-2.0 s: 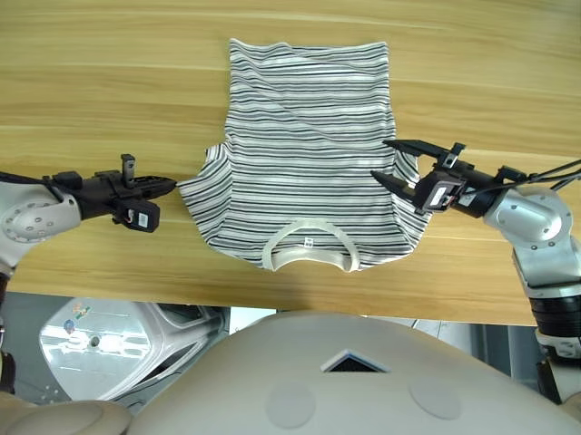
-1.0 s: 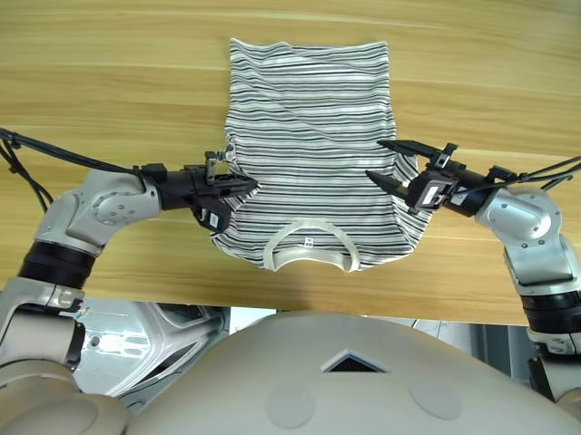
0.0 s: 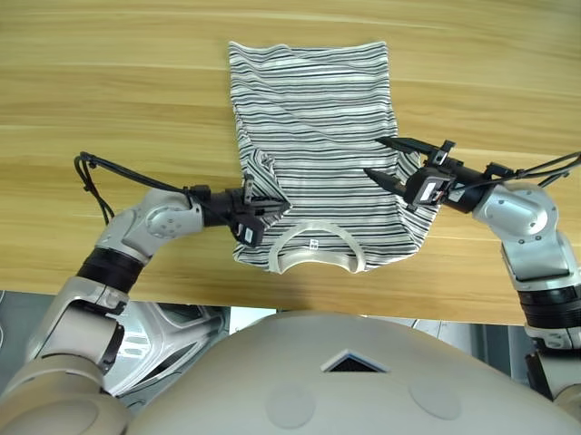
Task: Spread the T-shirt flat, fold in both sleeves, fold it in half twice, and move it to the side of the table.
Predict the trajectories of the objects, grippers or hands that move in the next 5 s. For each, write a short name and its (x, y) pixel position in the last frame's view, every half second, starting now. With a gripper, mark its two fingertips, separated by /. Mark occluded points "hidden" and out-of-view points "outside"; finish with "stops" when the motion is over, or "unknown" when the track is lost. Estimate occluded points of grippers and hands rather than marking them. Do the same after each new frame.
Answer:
black and white striped T-shirt: (323, 160) (323, 160) (323, 160) (322, 161) (321, 161) (321, 160) (335, 161) (328, 159) (326, 158) (324, 158) (321, 158)
left gripper: (290, 204)/(290, 208) (296, 171)/(299, 198) (270, 77)/(288, 132) (264, 88)/(282, 139) (265, 91)/(282, 141) (268, 92)/(284, 141) (271, 93)/(288, 142) (270, 98)/(285, 145) (273, 102)/(287, 148) (273, 104)/(289, 149) (275, 106)/(290, 153)
right gripper: (375, 139)/(363, 169) (384, 121)/(360, 172) (488, 160)/(469, 212) (464, 155)/(445, 206) (441, 170)/(433, 204) (418, 190)/(424, 204) (432, 186)/(439, 196) (390, 199)/(396, 208) (378, 191)/(384, 199) (371, 196)/(376, 204) (367, 183)/(373, 192)

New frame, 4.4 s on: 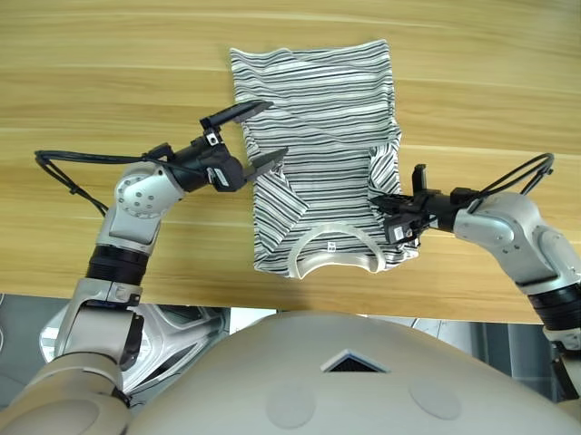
black and white striped T-shirt: (324, 158) (321, 158) (319, 160) (319, 160) (319, 160) (319, 160) (319, 160) (319, 160) (319, 160) (320, 163) (325, 172)
left gripper: (273, 103)/(289, 149) (274, 105)/(289, 150) (281, 111)/(295, 163) (223, 92)/(245, 157) (196, 144)/(206, 206) (227, 209)/(222, 258) (250, 213)/(244, 262) (263, 229)/(257, 269) (266, 240)/(261, 263) (262, 234)/(258, 248) (255, 222)/(254, 240)
right gripper: (370, 199)/(376, 208) (371, 181)/(377, 189) (352, 192)/(356, 203) (434, 116)/(415, 162) (458, 137)/(440, 194) (406, 218)/(407, 264) (379, 228)/(383, 274) (372, 233)/(378, 272) (374, 241)/(382, 263) (382, 245)/(390, 257) (391, 246)/(399, 260)

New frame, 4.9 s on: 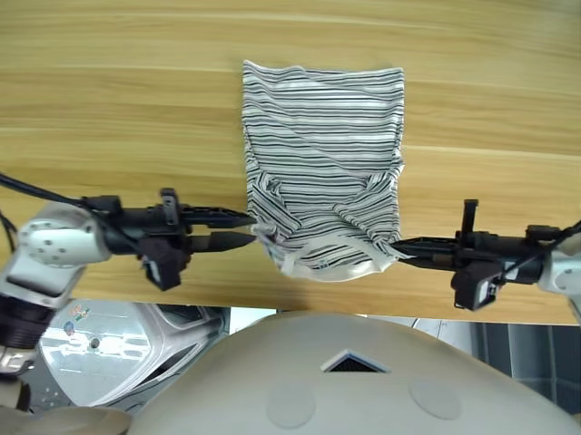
black and white striped T-shirt: (324, 169) (329, 183) (330, 188) (330, 188) (330, 188) (331, 186) (332, 183) (330, 175) (325, 161) (319, 147) (321, 140)
left gripper: (257, 220)/(257, 237) (245, 230)/(243, 251) (249, 263)/(238, 296) (267, 273)/(252, 317) (279, 274)/(264, 317) (281, 276)/(267, 308) (274, 262)/(266, 280) (268, 225)/(264, 235) (263, 156)/(261, 166) (259, 87)/(257, 97) (263, 77)/(262, 86)
right gripper: (389, 245)/(398, 259) (395, 249)/(403, 265) (394, 252)/(403, 268) (392, 251)/(401, 267) (390, 247)/(399, 264) (390, 243)/(398, 259) (391, 239)/(400, 255) (394, 219)/(400, 235) (398, 176)/(400, 190) (402, 133)/(400, 146) (397, 113)/(392, 125)

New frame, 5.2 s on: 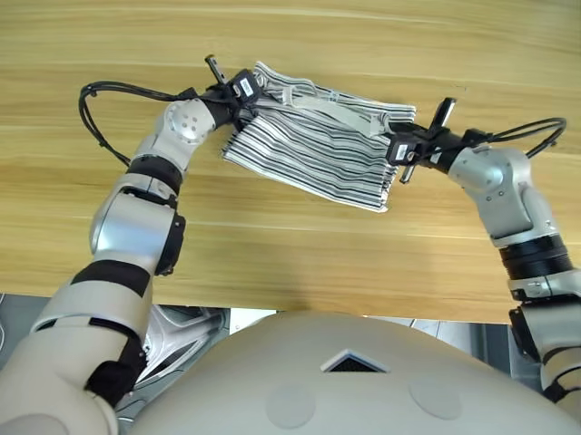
black and white striped T-shirt: (321, 138) (320, 134) (320, 133) (320, 133) (330, 148) (322, 197) (321, 190) (322, 172) (320, 185) stops
left gripper: (264, 84)/(264, 92) (261, 73)/(263, 80) (151, 20)/(207, 25) (138, 3)/(177, 4) (153, 0)/(168, 0) (168, 1)/(179, 3) (182, 2)/(190, 6) (198, 5)/(212, 15) (213, 24)/(243, 66) (238, 141)/(243, 183) (261, 213)/(250, 256)
right gripper: (387, 123)/(382, 134) (395, 111)/(389, 123) (458, 63)/(416, 82) (376, 97)/(363, 120) (374, 167)/(375, 171) (320, 200)/(322, 204) (306, 181)/(308, 185) (314, 133)/(312, 143) (388, 46)/(367, 84) (388, 159)/(382, 199) (376, 228)/(379, 270)

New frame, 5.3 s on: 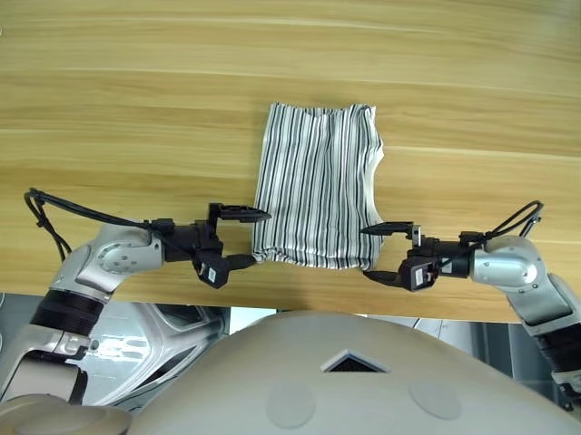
black and white striped T-shirt: (320, 187) (320, 187) (321, 187) (322, 187) (322, 189) (319, 189) (322, 171) (315, 150) (317, 148) (321, 146) (326, 144)
left gripper: (271, 217)/(260, 260) (272, 233)/(263, 259) (271, 246)/(266, 256) (264, 242)/(260, 248) (257, 235)/(252, 242) (254, 224)/(250, 233) (257, 169)/(255, 178) (260, 100)/(259, 109) (277, 101)/(278, 110) (247, 84)/(267, 100) (216, 68)/(256, 90)
right gripper: (360, 231)/(362, 273) (355, 246)/(357, 273) (359, 257)/(363, 266) (365, 258)/(368, 264) (370, 255)/(373, 262) (375, 235)/(378, 244) (380, 165)/(381, 174) (377, 127)/(375, 135) (367, 139)/(365, 146) (364, 105)/(348, 132) (362, 72)/(331, 118)

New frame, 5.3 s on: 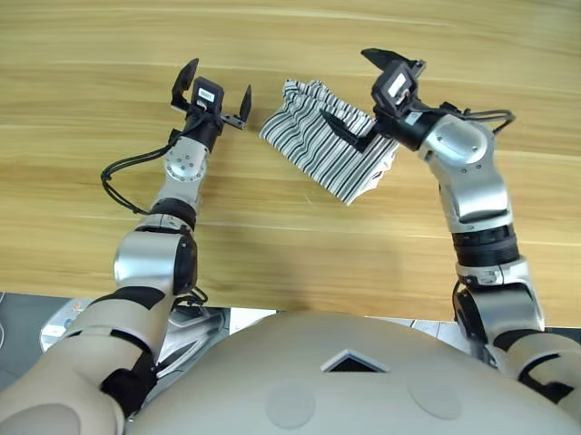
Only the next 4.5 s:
black and white striped T-shirt: (329, 142) (333, 142) (338, 141) (340, 140) (340, 140) (340, 140) (340, 140) (376, 127) (476, 145) (525, 160)
left gripper: (198, 58)/(250, 84) (224, 69)/(271, 98) (231, 71)/(277, 101) (231, 71)/(278, 101) (231, 72)/(278, 101) (231, 72)/(278, 101) (232, 73)/(278, 101) (230, 73)/(278, 100) (209, 80)/(259, 101) (182, 87)/(233, 102)
right gripper: (360, 52)/(320, 110) (352, 64)/(317, 114) (366, 49)/(324, 90) (382, 21)/(329, 62) (358, 20)/(308, 68) (312, 71)/(292, 98) (302, 96)/(298, 107) (365, 80)/(360, 84) (493, 96)/(485, 97) (555, 111)/(546, 111)

